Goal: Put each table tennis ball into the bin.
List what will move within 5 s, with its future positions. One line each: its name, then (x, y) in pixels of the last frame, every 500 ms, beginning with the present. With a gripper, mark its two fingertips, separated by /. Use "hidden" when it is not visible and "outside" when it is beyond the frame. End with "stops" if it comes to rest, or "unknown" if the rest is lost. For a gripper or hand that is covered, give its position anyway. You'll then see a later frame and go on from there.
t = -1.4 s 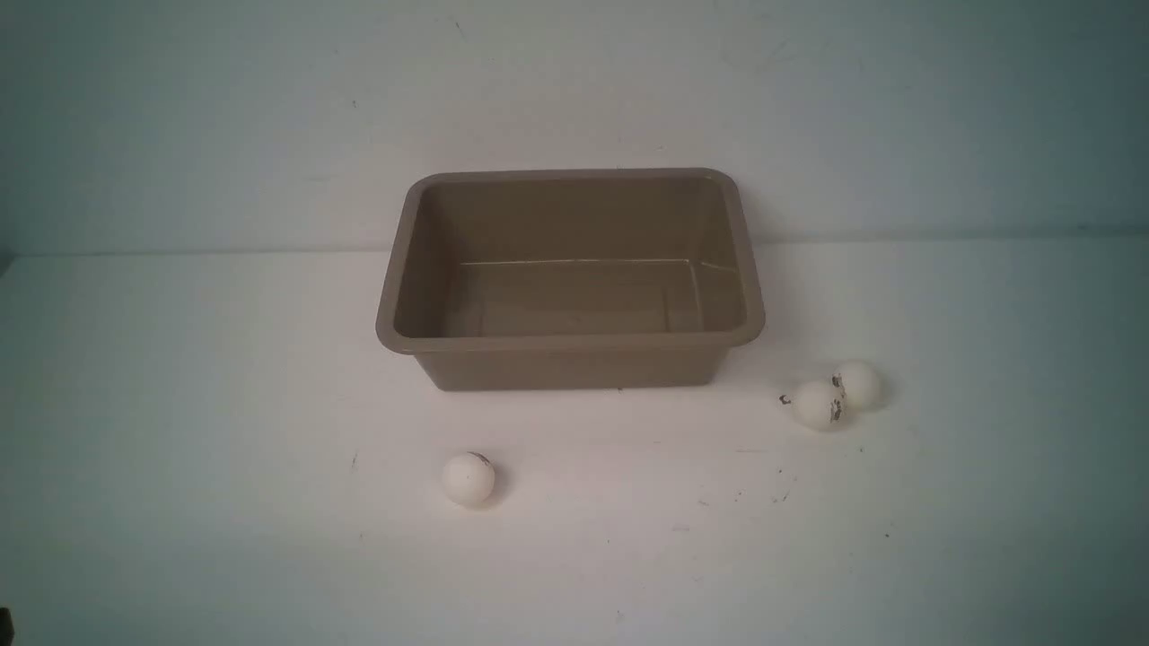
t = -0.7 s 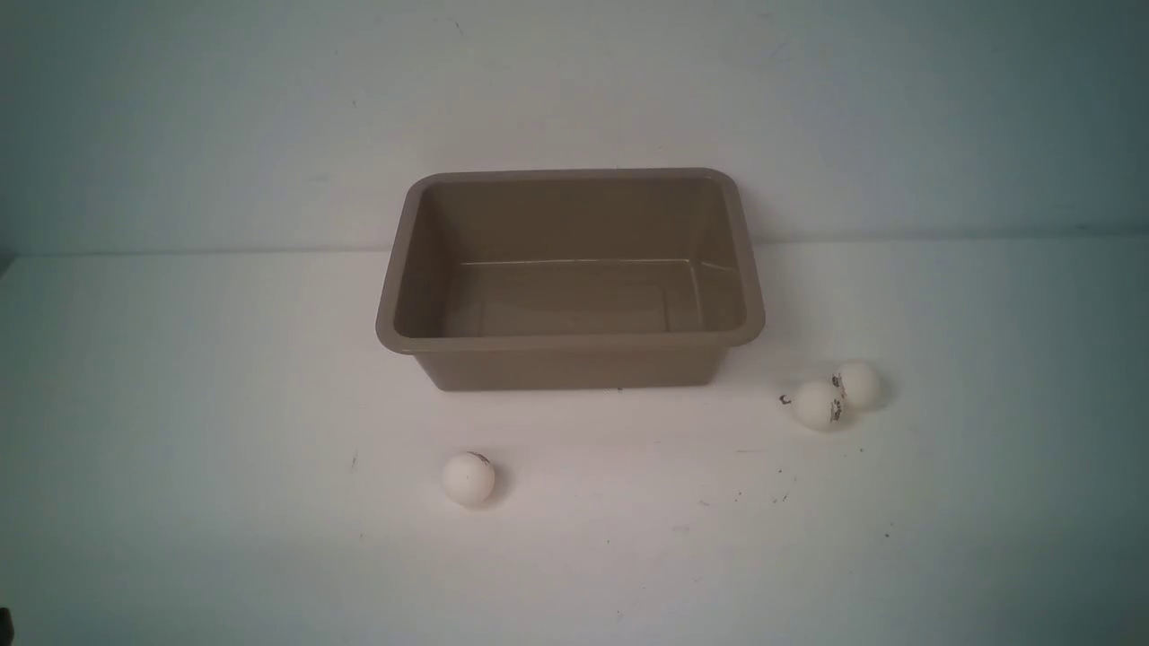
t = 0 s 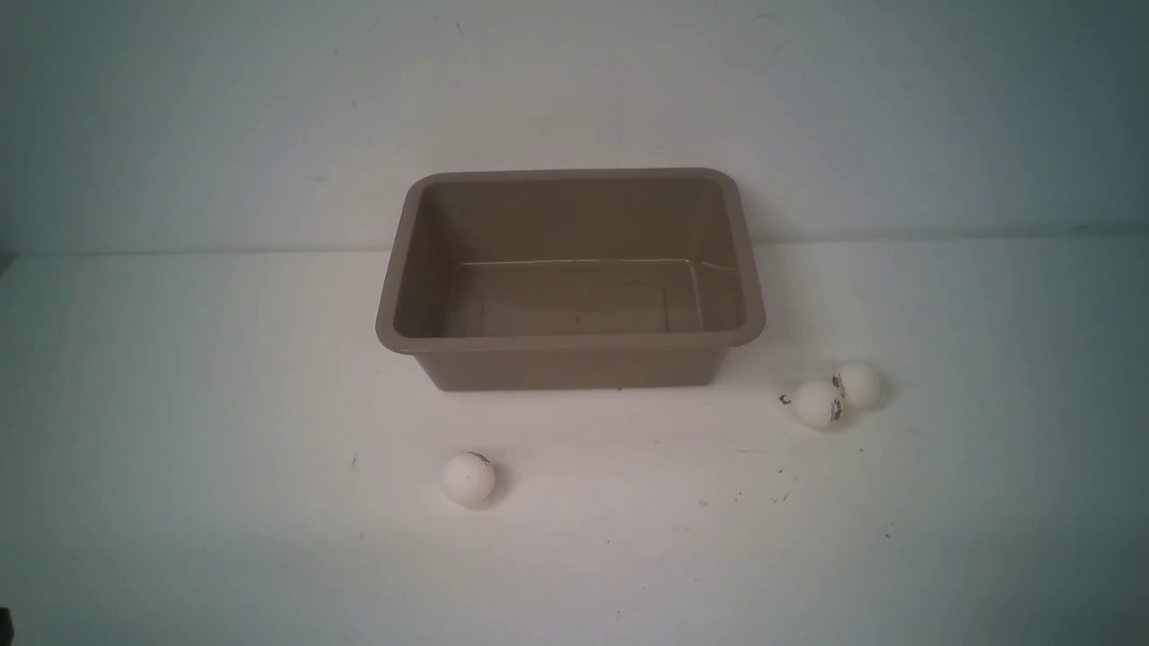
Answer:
robot's left gripper: outside/(2, 630) (5, 627)/(10, 627) (24, 575)/(26, 573) outside (18, 561)/(21, 559) (209, 499)/(213, 501) (400, 476)/(427, 498) (451, 418)/(500, 452) (446, 426)/(493, 462) (449, 435)/(494, 469) (450, 453)/(495, 486)
robot's right gripper: outside outside outside outside outside outside (975, 386)/(976, 385) (988, 392)/(989, 391) stops

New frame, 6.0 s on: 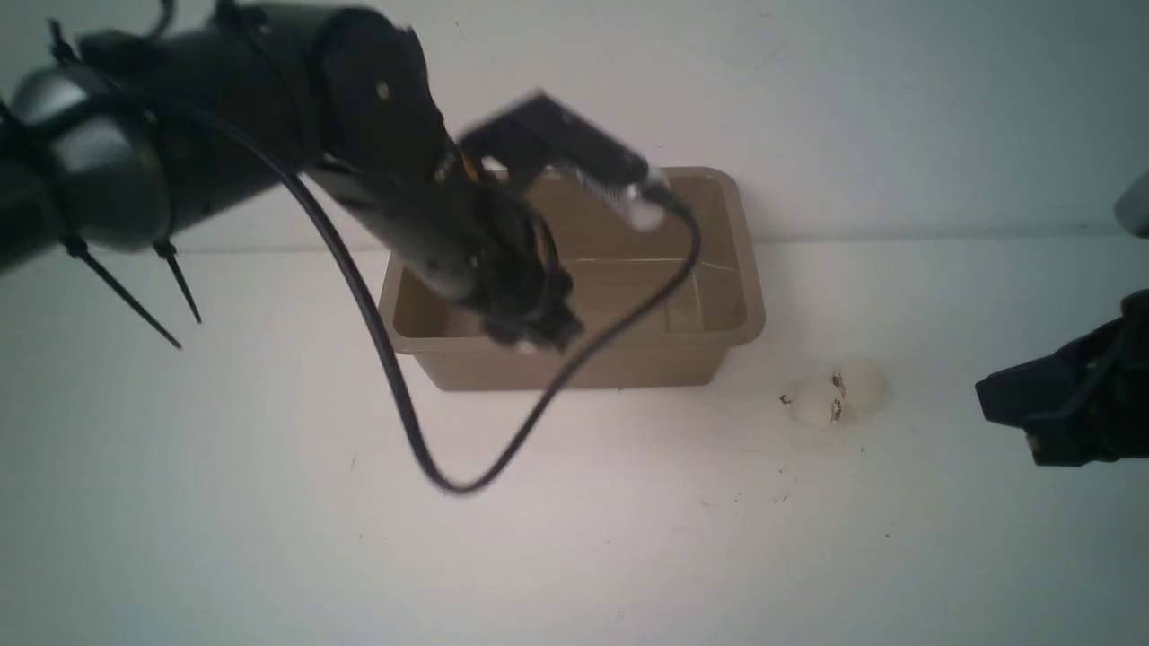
white table tennis ball: (519, 325) (502, 299) (505, 314) (513, 341) (521, 353) stops
robot's left gripper: (518, 337)/(553, 369) (492, 281)/(523, 310) (493, 274)/(528, 309) (464, 141)/(473, 149) (287, 247)/(287, 248) (105, 415)/(105, 415) (30, 434)/(30, 434) (8, 466)/(8, 466) stops
robot's right gripper: (988, 399)/(989, 398) (986, 400)/(987, 399) (986, 401)/(987, 401) (994, 358)/(995, 357) (958, 274)/(959, 274) (892, 308)/(903, 303) (838, 346)/(900, 335) (826, 357)/(892, 351) (830, 363)/(896, 357) (832, 369)/(892, 364) (839, 375)/(891, 370)

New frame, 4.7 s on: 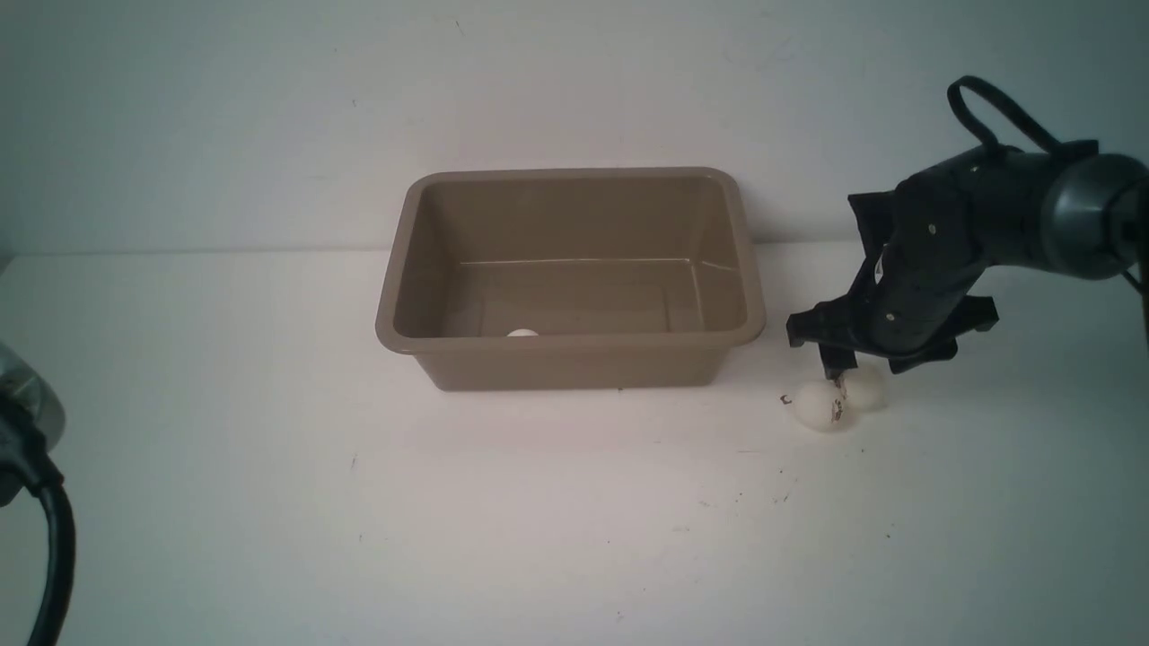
white table tennis ball: (858, 384) (869, 389) (887, 343) (809, 339) (706, 347) (620, 352) stops
white table tennis ball: (819, 404) (810, 414) (799, 429) (797, 436) (796, 440) (795, 443) (795, 443) (795, 443) (795, 443) (795, 443) hidden
robot's right gripper: (836, 370)/(890, 365) (840, 392)/(892, 386) (857, 380)/(903, 372) (728, 187)/(774, 174) (618, 272)/(664, 256) (715, 190)/(778, 154) (807, 374)/(865, 336) (774, 426)/(825, 390) (770, 438)/(818, 401) (782, 427)/(832, 392) (766, 457)/(811, 427)

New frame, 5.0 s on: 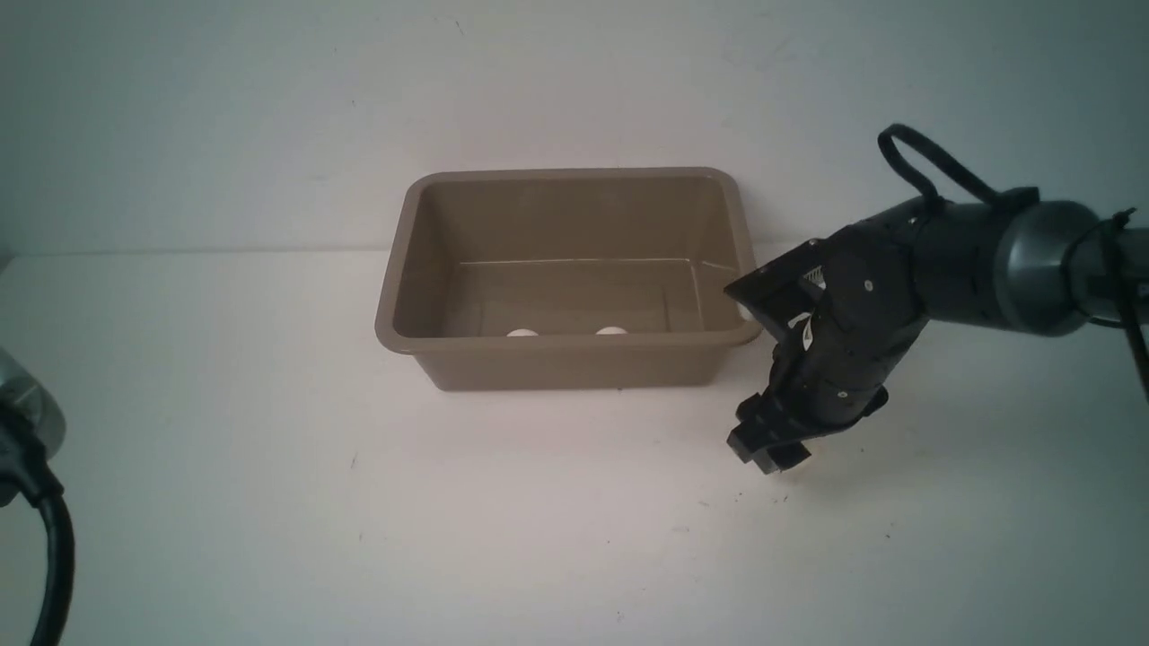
white table tennis ball: (612, 348) (612, 348) (612, 348) (612, 348) (612, 348) (612, 348) (612, 348) (612, 348) (599, 349) (574, 351) (566, 350)
robot's right gripper: (766, 457)/(811, 427) (768, 458)/(805, 433) (747, 394)/(788, 365) (645, 243)/(686, 215) (617, 283)/(652, 258) (610, 281)/(645, 256) (610, 282)/(645, 257) (611, 285)/(648, 260) (609, 287)/(650, 258) (659, 250)/(666, 245) outside

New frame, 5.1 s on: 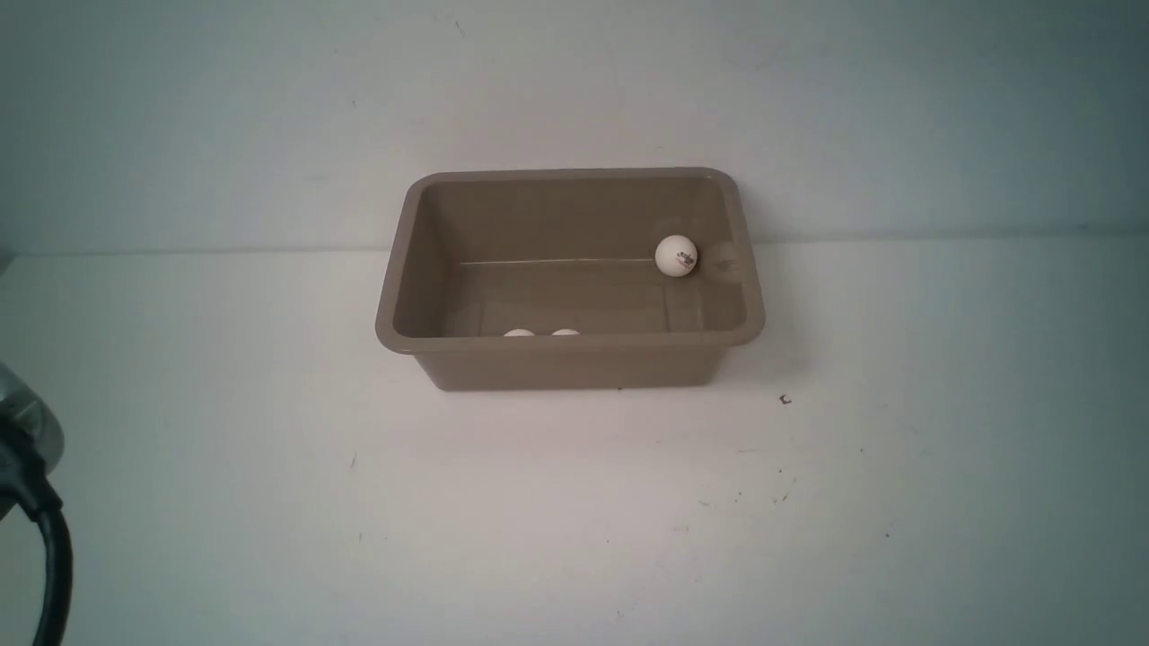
robot's right gripper: outside outside outside (1131, 455)/(1131, 455) (1128, 462)/(1128, 462) (1138, 461)/(1138, 461) outside outside outside stops

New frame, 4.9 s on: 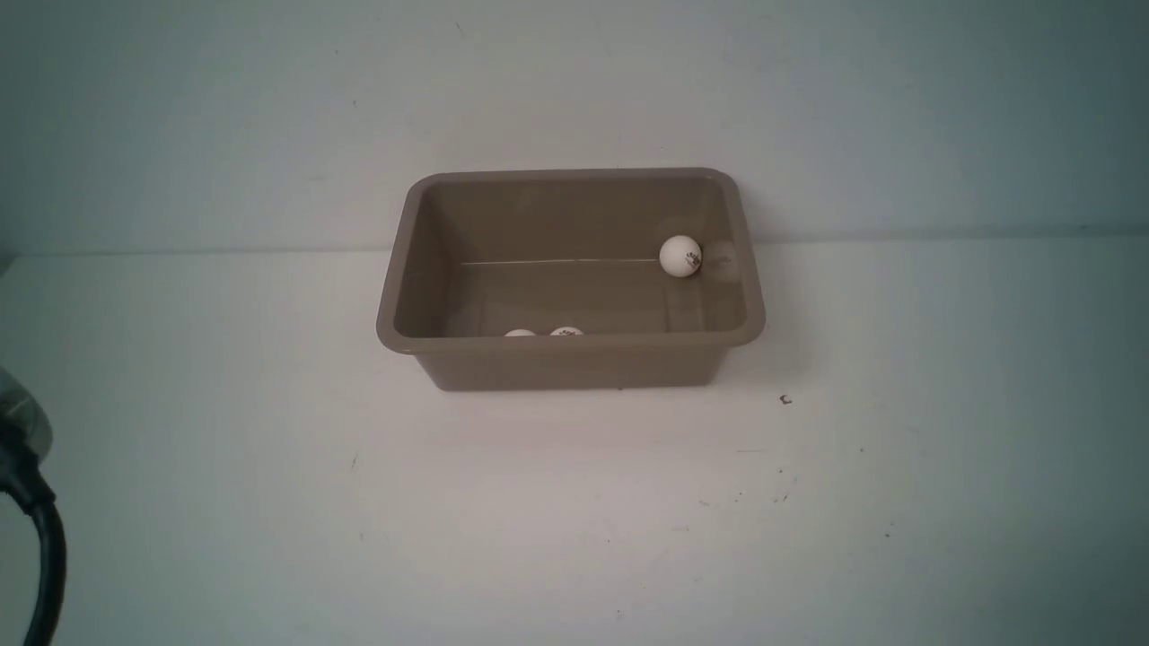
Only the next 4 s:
robot's left gripper: outside outside outside (37, 619)/(38, 619) outside stops

